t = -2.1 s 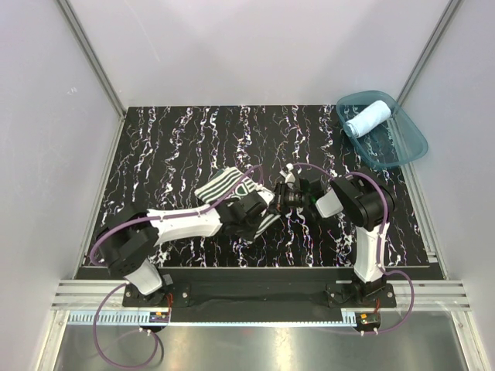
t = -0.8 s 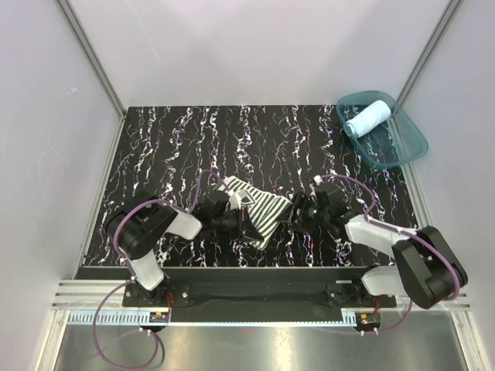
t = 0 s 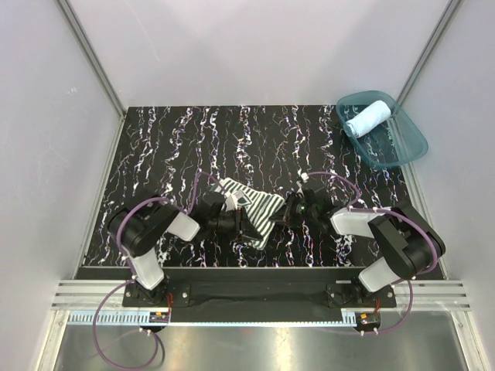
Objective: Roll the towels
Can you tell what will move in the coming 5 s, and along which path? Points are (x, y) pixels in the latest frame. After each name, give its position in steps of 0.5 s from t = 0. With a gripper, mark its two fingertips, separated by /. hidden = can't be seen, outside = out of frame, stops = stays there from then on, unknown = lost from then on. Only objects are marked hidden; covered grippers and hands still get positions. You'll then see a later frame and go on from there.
robot's left gripper: (261, 240)/(263, 238) (247, 230)/(264, 232) (257, 225)/(275, 238) (262, 232)/(278, 246) (269, 236)/(272, 238) (271, 235)/(274, 237) (264, 230)/(266, 231) (257, 228)/(259, 227) (257, 228)/(260, 226) (255, 226)/(261, 222) (242, 213)/(261, 216)
robot's right gripper: (271, 219)/(271, 219) (274, 212)/(274, 213) (277, 218)/(277, 218) (278, 219)/(278, 219) (277, 219)/(277, 220) (280, 213)/(293, 218) (292, 197)/(307, 203) (277, 209)/(287, 217) (267, 211)/(277, 218) (264, 212)/(264, 212) (267, 212)/(267, 212)

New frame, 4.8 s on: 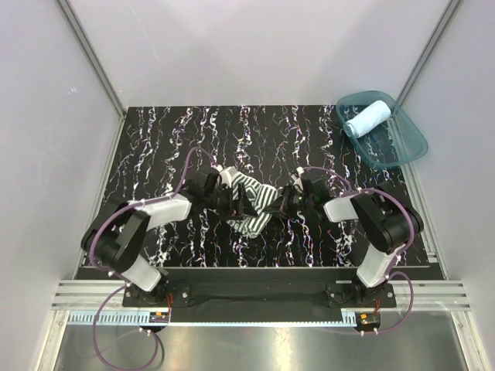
green and white striped towel: (251, 203) (249, 202) (248, 203) (249, 202) (254, 201) (262, 200) (270, 199) (271, 200) (269, 200) (263, 201) (256, 205)
robot's left gripper: (243, 218)/(258, 215) (252, 219)/(273, 231) (253, 224)/(272, 237) (256, 223)/(264, 228) (260, 220)/(265, 223) (262, 218)/(266, 220) (269, 219)/(273, 220) (269, 222)/(273, 222) (262, 221)/(273, 220) (238, 213)/(259, 219) (256, 219)/(275, 238)
robot's right gripper: (265, 212)/(265, 212) (269, 213)/(269, 213) (270, 214)/(270, 214) (272, 214)/(272, 214) (271, 210)/(286, 218) (274, 207)/(291, 216) (272, 213)/(288, 222) (272, 208)/(284, 216) (273, 210)/(276, 212) (274, 212)/(278, 214) (269, 215)/(273, 217)

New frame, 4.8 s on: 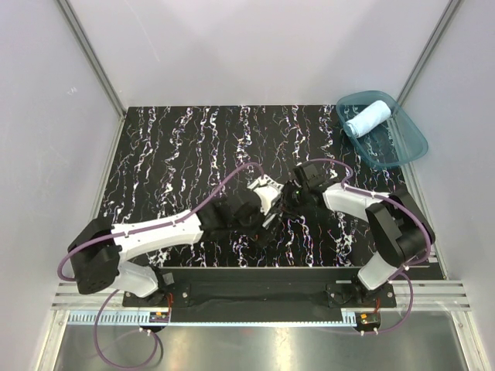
green and white striped towel: (258, 202) (251, 209) (245, 212) (244, 213) (248, 211) (250, 208) (248, 204) (245, 203) (242, 202) (239, 202) (237, 202)
robot's left gripper: (254, 218)/(274, 235) (257, 221)/(276, 241) (255, 225)/(273, 242) (256, 236)/(263, 241) (257, 232)/(264, 237) (251, 230)/(257, 233) (249, 225)/(253, 225) (244, 224)/(248, 223) (243, 225)/(247, 223) (229, 224)/(246, 220) (228, 217)/(251, 225)
robot's right gripper: (271, 214)/(275, 216) (262, 220)/(266, 221) (261, 221)/(265, 222) (263, 223)/(267, 224) (265, 214)/(287, 218) (284, 183)/(305, 192) (267, 207)/(285, 213) (253, 205)/(269, 212) (247, 205)/(251, 207) (245, 206)/(245, 206) (245, 207)/(246, 207)

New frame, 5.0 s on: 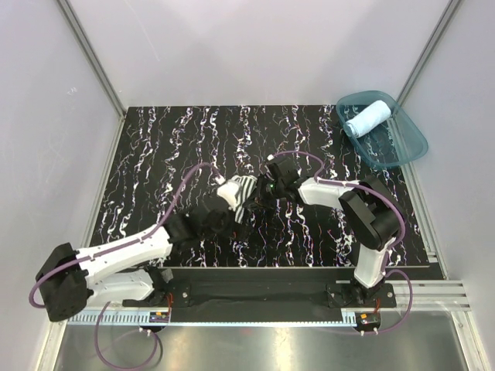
green and white striped towel: (237, 202) (236, 202) (238, 202) (243, 199) (246, 194) (242, 194) (230, 203) (230, 204) (230, 204) (230, 203) (234, 204)
robot's left gripper: (229, 218)/(252, 227) (232, 219)/(256, 232) (231, 216)/(254, 228) (229, 206)/(250, 217) (243, 202)/(251, 207) (246, 213)/(253, 216) (260, 241)/(265, 243) (252, 212)/(265, 216) (238, 214)/(253, 219) (241, 216)/(241, 217) (237, 220)/(238, 220)
robot's right gripper: (245, 207)/(246, 207) (246, 208)/(247, 208) (248, 210)/(249, 210) (249, 210)/(250, 210) (257, 202)/(258, 202) (256, 206)/(267, 210) (258, 210)/(269, 212) (258, 213)/(269, 215) (258, 212)/(269, 214) (260, 212)/(273, 214) (255, 207)/(269, 213)

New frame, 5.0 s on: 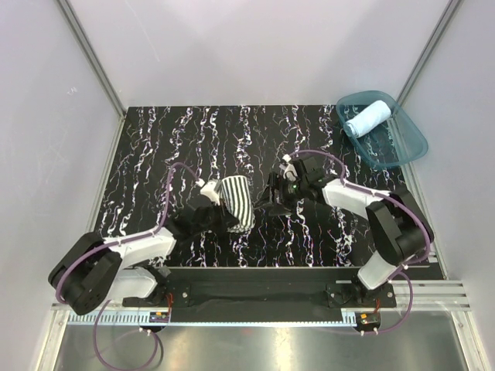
green and white striped towel: (234, 204) (235, 205) (235, 206) (236, 209) (236, 211) (234, 213) (224, 212) (219, 212) stops
robot's left gripper: (237, 221)/(238, 221) (240, 223)/(241, 223) (229, 222)/(244, 221) (231, 212)/(255, 219) (237, 222)/(261, 231) (247, 228)/(248, 228) (232, 227)/(234, 227) (225, 224)/(227, 224) (226, 224)/(227, 224) (225, 226)/(227, 225) (220, 235)/(235, 229)
robot's right gripper: (255, 207)/(269, 213) (245, 203)/(255, 209) (248, 207)/(250, 207) (250, 210)/(252, 210) (252, 212)/(254, 213) (251, 214)/(255, 215) (255, 192)/(278, 200) (248, 196)/(264, 204) (231, 210)/(244, 217) (224, 210)/(231, 215) (227, 213)/(227, 214)

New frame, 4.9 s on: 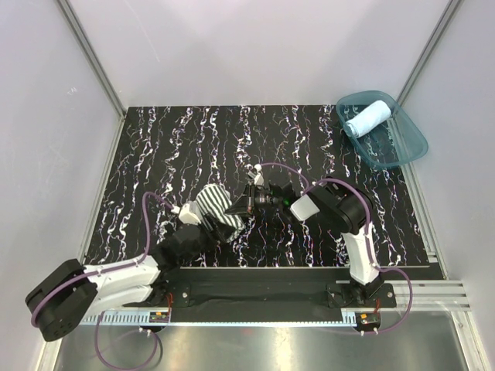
green and white striped towel: (219, 213) (229, 210) (235, 211) (238, 213) (239, 213) (239, 213) (241, 207) (265, 173) (329, 134) (374, 118) (382, 120)
robot's left gripper: (221, 235)/(234, 228) (208, 234)/(228, 229) (208, 220)/(231, 218) (231, 217)/(233, 217) (230, 222)/(231, 222) (229, 222)/(230, 222) (222, 222)/(229, 222) (203, 201)/(228, 201) (173, 205)/(201, 204) (165, 205)/(194, 206) (167, 205)/(196, 207)
robot's right gripper: (226, 213)/(226, 213) (237, 209)/(238, 209) (245, 213)/(245, 213) (245, 216)/(249, 216) (238, 213)/(261, 215) (235, 220)/(256, 223) (235, 224)/(239, 226) (248, 206)/(252, 208) (332, 125)/(334, 129) (363, 128)/(364, 131) (375, 126)/(376, 130)

